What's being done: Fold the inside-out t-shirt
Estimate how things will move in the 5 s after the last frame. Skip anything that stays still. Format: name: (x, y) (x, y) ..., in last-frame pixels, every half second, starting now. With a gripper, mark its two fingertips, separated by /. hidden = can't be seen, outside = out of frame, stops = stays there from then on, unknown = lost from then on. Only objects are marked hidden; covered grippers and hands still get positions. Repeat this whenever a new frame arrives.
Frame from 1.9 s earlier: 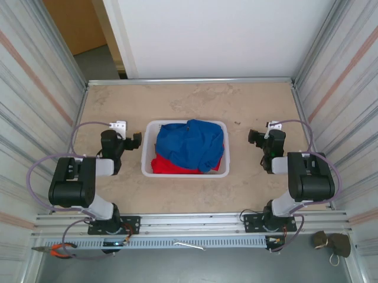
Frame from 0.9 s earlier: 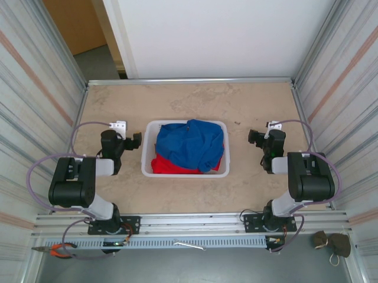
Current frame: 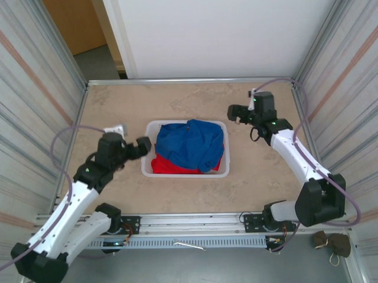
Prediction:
white plastic basket: (185, 149) (191, 147) (219, 140) (235, 135) (244, 127) (254, 120) (264, 114) (275, 109) (281, 106) stops
blue t-shirt: (190, 144) (196, 142) (227, 137) (241, 131) (249, 124) (258, 117) (268, 114) (278, 110) stops
red garment: (185, 153) (191, 151) (218, 144) (232, 139) (241, 131) (250, 123) (261, 119) (272, 114) (279, 111) stops
robot's left gripper: (128, 146)/(148, 141) (153, 175)/(173, 171) (178, 138)/(196, 134) (163, 121)/(181, 118) (130, 153)/(147, 145) (132, 161)/(148, 152) (135, 161)/(151, 152) (143, 161)/(158, 152) (153, 160)/(166, 152) (149, 156)/(166, 150) (141, 149)/(159, 143)
robot's right gripper: (233, 110)/(253, 112) (221, 135)/(241, 133) (257, 135)/(276, 143) (220, 139)/(238, 139) (167, 171)/(185, 164) (203, 124)/(221, 127) (209, 114)/(226, 118) (215, 111)/(231, 115) (226, 98)/(243, 102) (227, 94)/(244, 100) (277, 111)/(291, 125)

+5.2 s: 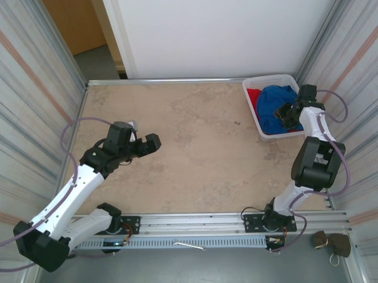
blue t-shirt: (280, 109) (254, 98) (218, 121) (182, 144) (160, 158) (160, 158) (160, 158) (160, 158) (167, 159) (172, 160) (177, 144)
robot's left gripper: (139, 149)/(158, 142) (126, 140)/(144, 132) (122, 137)/(138, 128) (126, 151)/(142, 140) (123, 175)/(142, 165) (117, 188)/(136, 176) (121, 186)/(140, 174) (121, 182)/(140, 170) (128, 180)/(148, 170) (150, 192)/(171, 190) (158, 203)/(170, 202)
robot's right gripper: (277, 115)/(282, 121) (249, 73)/(249, 73) (213, 100)/(223, 108) (193, 153)/(207, 154) (193, 184)/(209, 182) (207, 184)/(208, 184) (204, 173)/(217, 173) (188, 191)/(200, 189) (215, 169)/(215, 169) (231, 173)/(231, 173) (231, 173)/(231, 173)

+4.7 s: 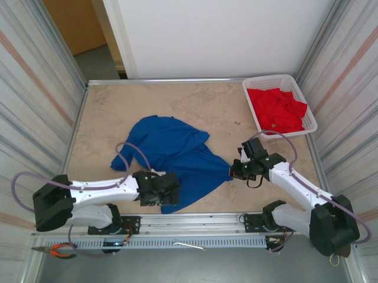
blue t-shirt: (172, 161) (181, 133) (189, 105) (195, 92) (195, 104) (189, 119) (182, 127) (175, 135) (179, 135) stops
robot's left gripper: (152, 200)/(174, 199) (164, 201)/(164, 201) (149, 96)/(149, 96) (134, 66)/(134, 66) (129, 64)/(129, 64) (132, 30)/(132, 30) (129, 95)/(130, 95) (134, 182)/(134, 182) (129, 187)/(136, 176) (128, 122)/(140, 113) (124, 108)/(136, 103)
robot's right gripper: (231, 173)/(231, 173) (232, 173)/(232, 173) (235, 87)/(235, 87) (266, 46)/(266, 46) (260, 45)/(260, 45) (249, 15)/(249, 15) (233, 83)/(233, 83) (226, 170)/(226, 170) (234, 173)/(244, 180) (228, 151)/(237, 156) (222, 151)/(228, 154)

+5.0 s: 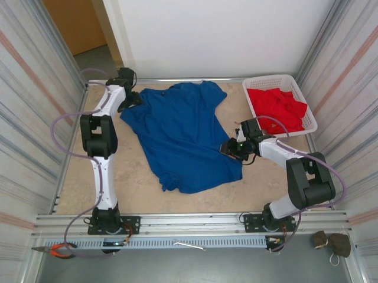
blue t-shirt: (182, 135) (182, 135) (181, 135) (180, 136) (180, 136) (178, 137) (173, 137) stops
robot's left gripper: (123, 109)/(136, 104) (116, 112)/(128, 107) (124, 113)/(124, 113) (103, 131)/(106, 127) (136, 118)/(145, 109) (153, 131)/(163, 124) (137, 117)/(149, 111) (144, 158)/(158, 155) (139, 162)/(154, 157) stops
robot's right gripper: (222, 151)/(228, 154) (222, 154)/(229, 157) (224, 155)/(229, 157) (224, 156)/(228, 159) (224, 156)/(229, 159) (231, 168)/(235, 171) (224, 163)/(232, 167) (203, 186)/(215, 186) (204, 182)/(214, 184) (204, 182)/(210, 183) (210, 179)/(213, 179)

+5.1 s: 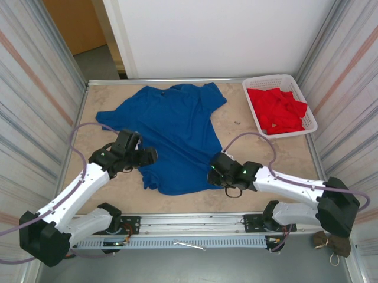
robot's left gripper: (139, 161)/(154, 156) (138, 185)/(154, 181) (146, 184)/(149, 184) (139, 180)/(139, 180) (130, 185)/(142, 179) (187, 177)/(198, 185) (205, 186)/(212, 194) (207, 190)/(210, 194) (209, 186)/(209, 186) (208, 176)/(208, 176) (200, 189)/(205, 195)
robot's right gripper: (211, 177)/(217, 178) (220, 178)/(232, 181) (220, 179)/(220, 179) (232, 172)/(232, 172) (230, 175)/(238, 179) (230, 171)/(247, 179) (244, 158)/(259, 171) (243, 157)/(257, 171) (242, 159)/(251, 169) (225, 171)/(236, 180) (225, 170)/(237, 180)

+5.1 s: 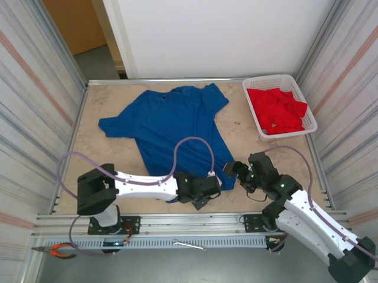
robot's left gripper: (200, 191)/(204, 198) (199, 187)/(202, 191) (203, 183)/(205, 185) (204, 188)/(207, 193) (205, 179)/(205, 179) (201, 171)/(201, 171) (198, 168)/(198, 168) (195, 171)/(195, 171) (190, 173)/(204, 189) (185, 163)/(192, 168) (185, 149)/(185, 149)
robot's right gripper: (225, 170)/(238, 179) (227, 171)/(239, 180) (228, 171)/(239, 180) (228, 171)/(239, 180) (228, 171)/(238, 180) (217, 172)/(228, 182) (202, 163)/(213, 175) (203, 158)/(203, 158) (203, 155)/(204, 155) (205, 155)/(205, 155) (211, 158)/(214, 160)

